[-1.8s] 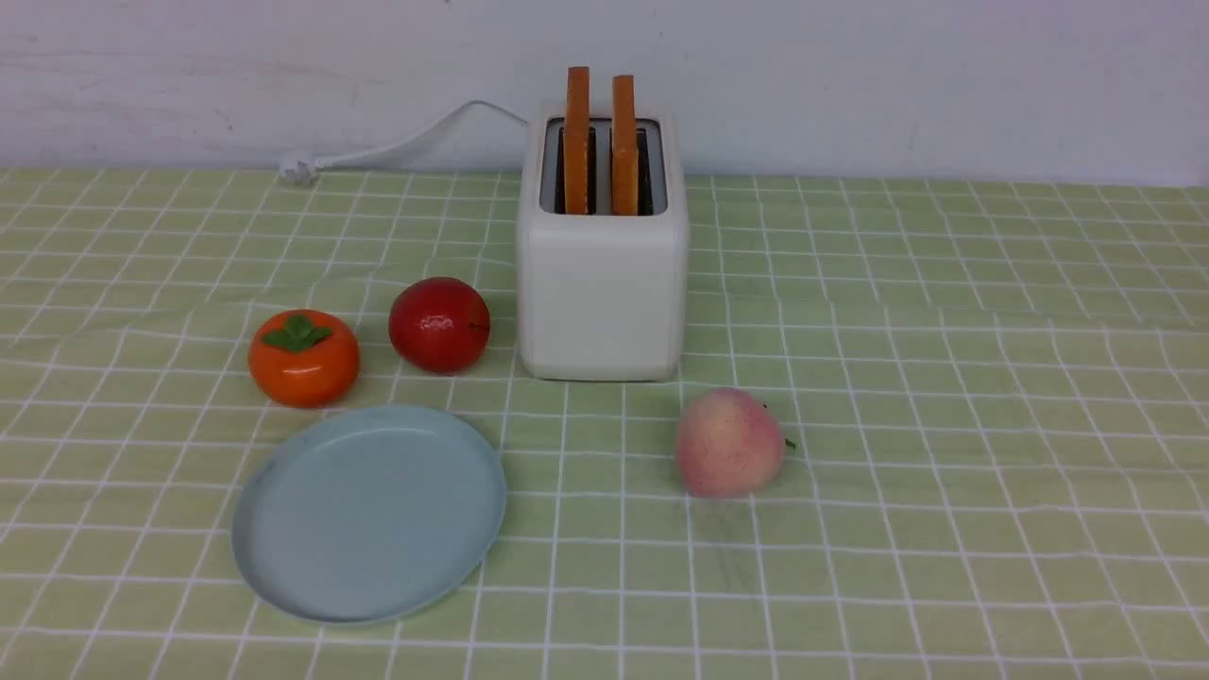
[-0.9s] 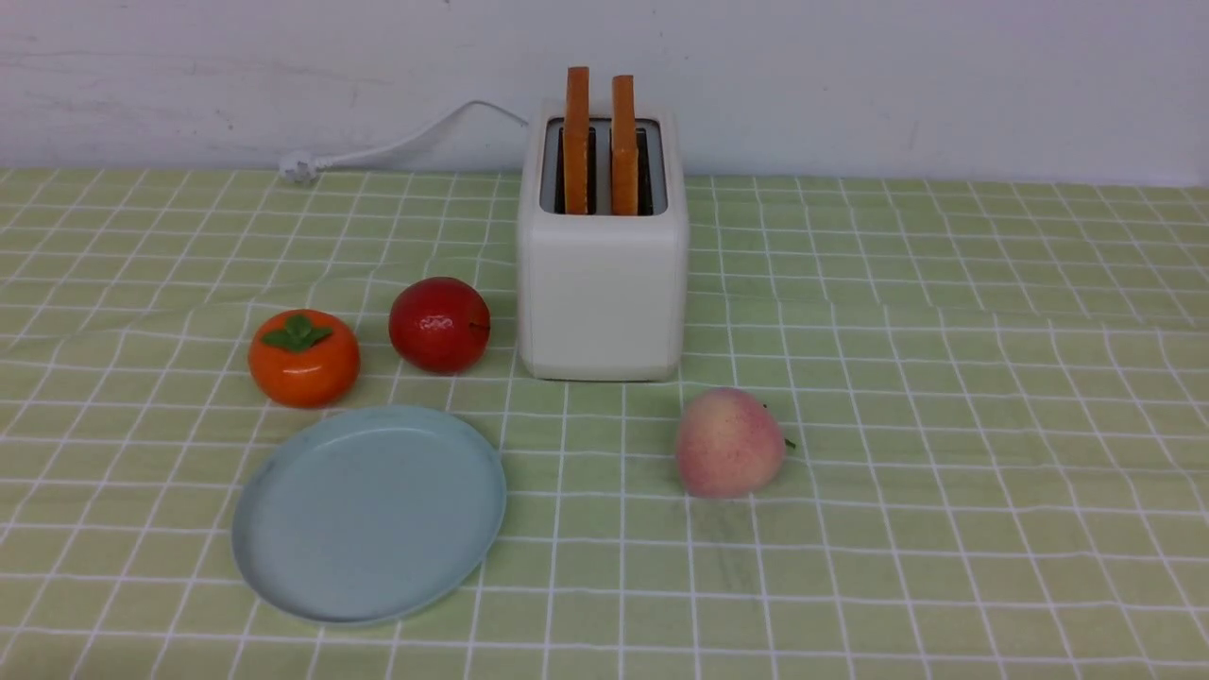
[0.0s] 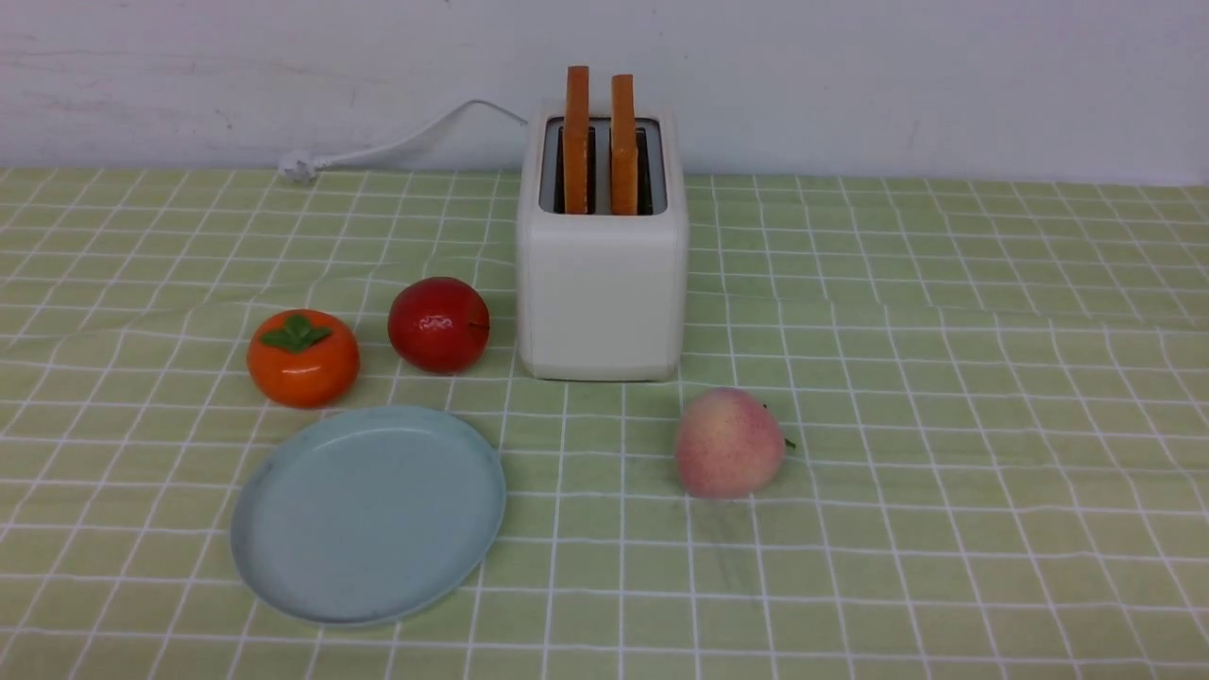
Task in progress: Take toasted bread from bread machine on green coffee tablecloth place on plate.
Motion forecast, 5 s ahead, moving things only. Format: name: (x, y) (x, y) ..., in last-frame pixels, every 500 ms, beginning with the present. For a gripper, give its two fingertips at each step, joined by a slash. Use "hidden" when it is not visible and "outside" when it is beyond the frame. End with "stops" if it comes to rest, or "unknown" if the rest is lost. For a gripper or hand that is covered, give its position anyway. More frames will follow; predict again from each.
toast slice: (576, 155) (576, 155) (576, 155) (576, 155) (577, 154) (581, 153) (567, 35) (394, 158) (398, 419) (409, 492) (406, 504)
robot's left gripper: outside (29, 176)/(29, 176) (484, 184)/(484, 184) (541, 166)/(597, 173) (559, 153)/(611, 157) (584, 133)/(602, 134) outside (333, 7)/(353, 5) (358, 416)/(376, 414) (398, 427)/(414, 425) (363, 459)/(431, 454)

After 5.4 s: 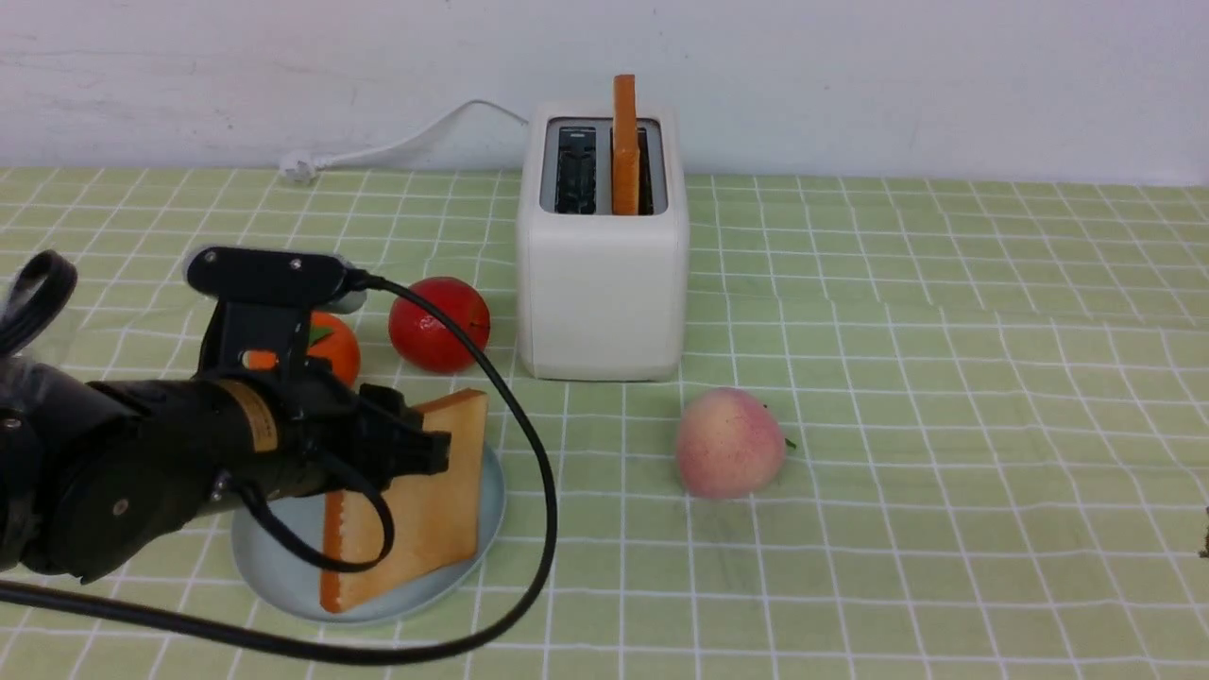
toast slice: (402, 501) (400, 501) (392, 504) (367, 516) stops
toast slice: (625, 159) (625, 159) (625, 159) (625, 159) (625, 159) (625, 159) (625, 159) (627, 152) (629, 140) (552, 204) (293, 463)
robot's left gripper: (370, 421)/(418, 429) (373, 410)/(411, 422) (360, 408)/(417, 429) (332, 366)/(411, 390) (344, 323)/(344, 323) (99, 454)/(99, 454) (33, 580)/(33, 580) (31, 576)/(31, 576) (22, 586)/(22, 586) (105, 673)/(105, 673) outside
robot's right gripper: outside outside (1195, 548)/(1199, 546) (1187, 546)/(1190, 543) (1174, 496)/(1177, 494) (906, 336)/(908, 336) (656, 166)/(684, 161) (601, 146)/(652, 135) (622, 98)/(640, 95) (535, 141)/(558, 133) (292, 392)/(313, 386)

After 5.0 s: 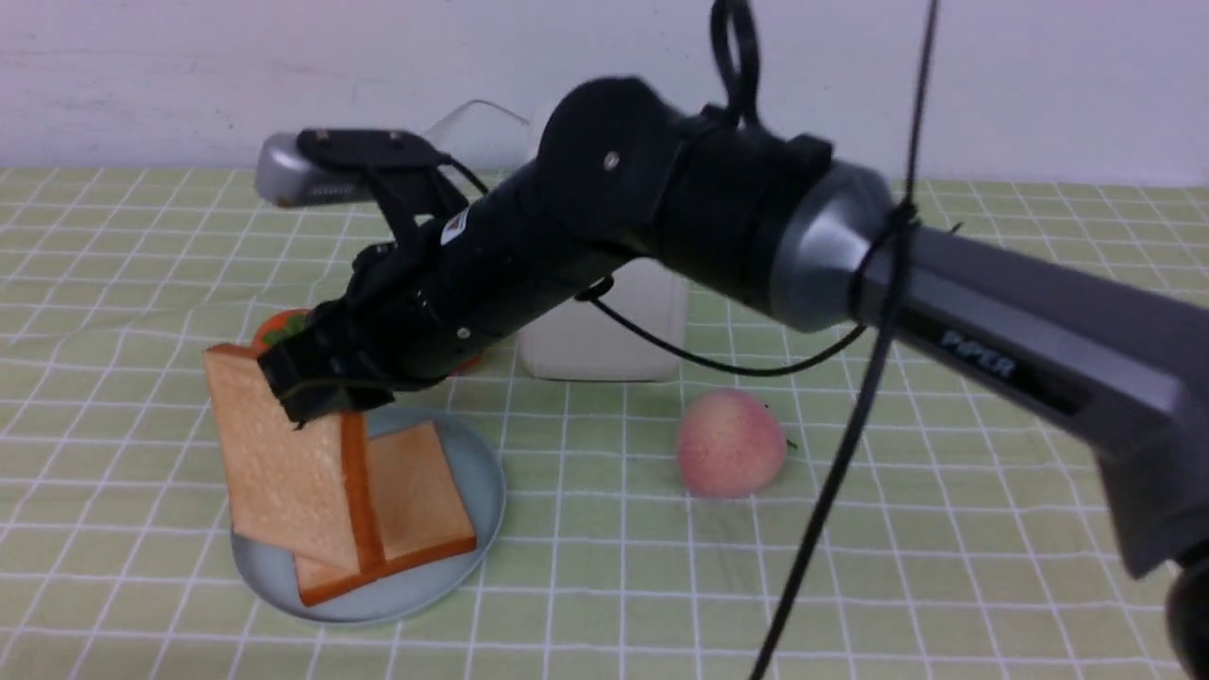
toast slice: (293, 463) (350, 453) (406, 480) stops
robot's right gripper: (292, 392)/(313, 386) (352, 402)/(390, 395) (447, 384)/(505, 363) (590, 254)/(593, 253) (986, 456)/(989, 454) outside outside outside stops

